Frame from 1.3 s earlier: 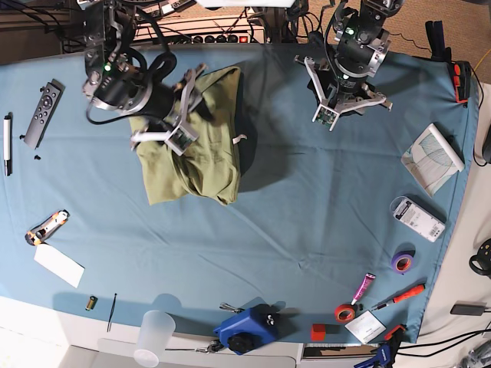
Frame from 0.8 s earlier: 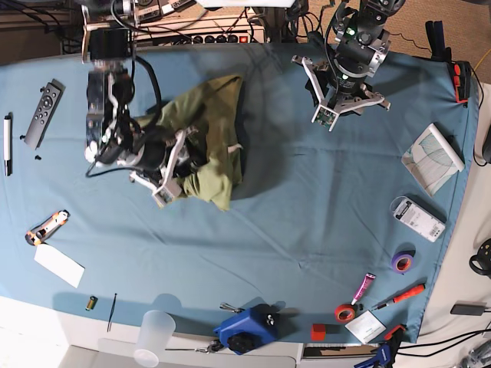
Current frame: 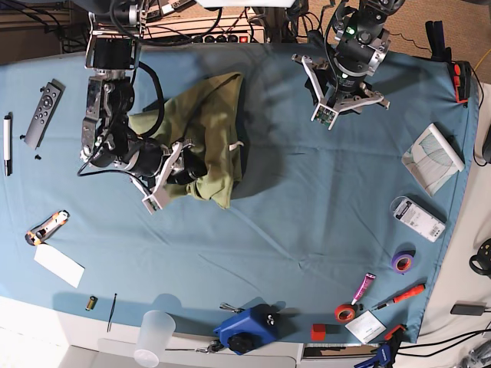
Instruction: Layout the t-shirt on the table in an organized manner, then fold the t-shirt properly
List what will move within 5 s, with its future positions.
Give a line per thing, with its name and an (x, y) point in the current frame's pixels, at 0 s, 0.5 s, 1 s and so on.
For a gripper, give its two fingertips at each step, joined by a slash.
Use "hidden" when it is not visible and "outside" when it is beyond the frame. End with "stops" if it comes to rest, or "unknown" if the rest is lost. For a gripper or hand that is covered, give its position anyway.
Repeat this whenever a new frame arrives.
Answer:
robot's left gripper: (336, 118)/(319, 110) (335, 103)/(333, 102) (336, 111)/(336, 111) (335, 62)/(335, 62) (342, 20)/(342, 20) outside outside outside outside outside outside
robot's right gripper: (204, 160)/(192, 166) (166, 190)/(153, 195) (122, 177)/(122, 177) (92, 109)/(92, 109) (88, 71)/(87, 71) (90, 39)/(90, 39) (97, 2)/(97, 2) outside outside outside (139, 18)/(139, 18)

